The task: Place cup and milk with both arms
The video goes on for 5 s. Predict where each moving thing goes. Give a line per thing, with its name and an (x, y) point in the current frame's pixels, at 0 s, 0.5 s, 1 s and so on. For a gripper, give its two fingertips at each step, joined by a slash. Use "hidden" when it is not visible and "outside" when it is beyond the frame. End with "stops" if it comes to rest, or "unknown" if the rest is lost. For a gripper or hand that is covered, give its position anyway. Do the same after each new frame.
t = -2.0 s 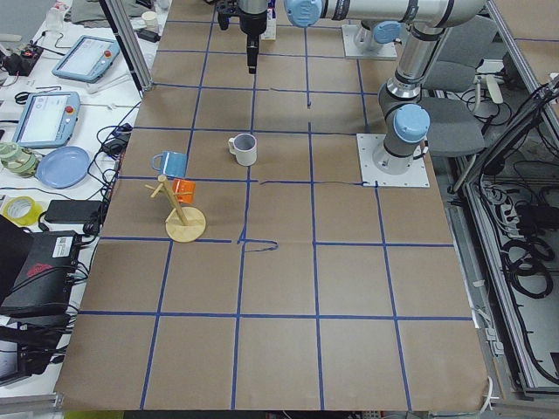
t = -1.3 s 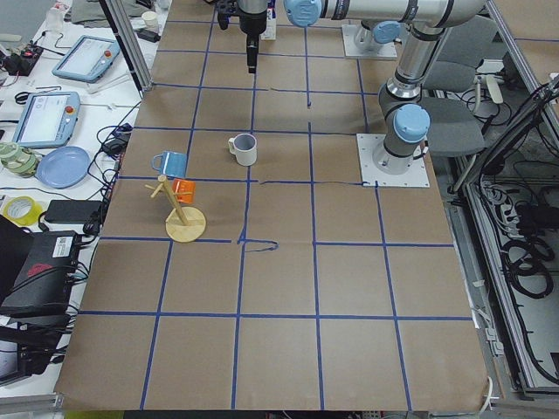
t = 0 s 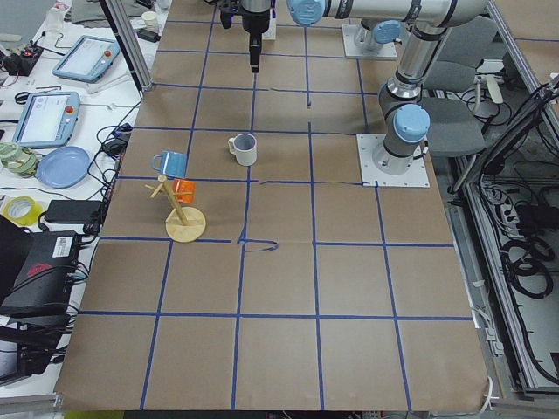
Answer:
white mug: (245, 149) (245, 149) (245, 149) (245, 149) (245, 149) (239, 130) (232, 104) (244, 94) (255, 84) (260, 81) (261, 82)
robot's left gripper: (255, 73)/(256, 55) (250, 90)/(250, 71) (243, 129)/(244, 111) (246, 143)/(247, 127) (247, 141)/(248, 137) (241, 129)/(241, 128) (234, 96)/(234, 95) (240, 81)/(240, 80) (255, 73)/(255, 72) (263, 75)/(263, 73) (255, 79)/(252, 66)

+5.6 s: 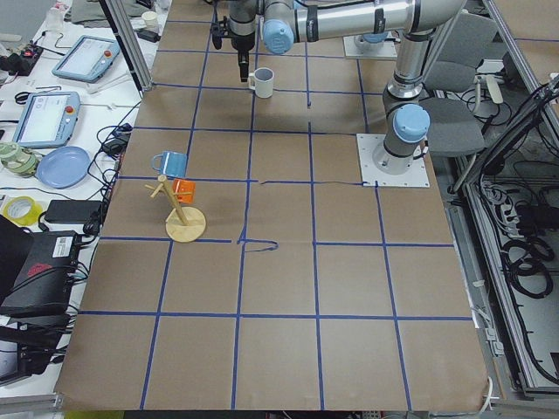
milk carton: hidden (268, 21) (268, 21) (268, 20) (265, 20) (259, 21) (258, 33) (259, 48) (261, 51) stops
robot's left gripper: (245, 81)/(243, 63) (249, 59)/(248, 41) (248, 64)/(248, 47) stops
robot's right gripper: outside outside (270, 7)/outside (270, 8)/(270, 1) (269, 6)/(269, 1) (261, 6)/(261, 2) (251, 25)/(251, 20) (259, 43)/(260, 38) (264, 49)/(265, 44) (266, 51)/(266, 43) (260, 40)/(261, 29)

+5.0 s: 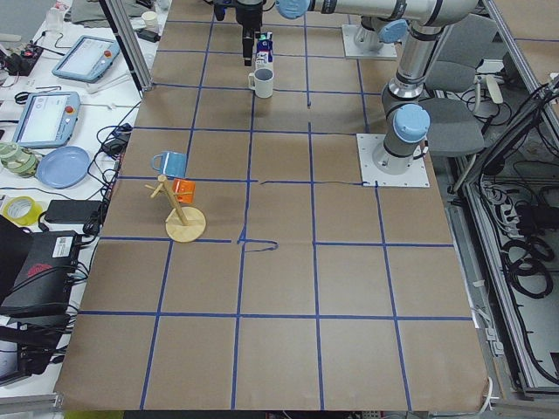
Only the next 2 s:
robot's right gripper: (260, 40)/(261, 29) (258, 7)/outside outside outside outside

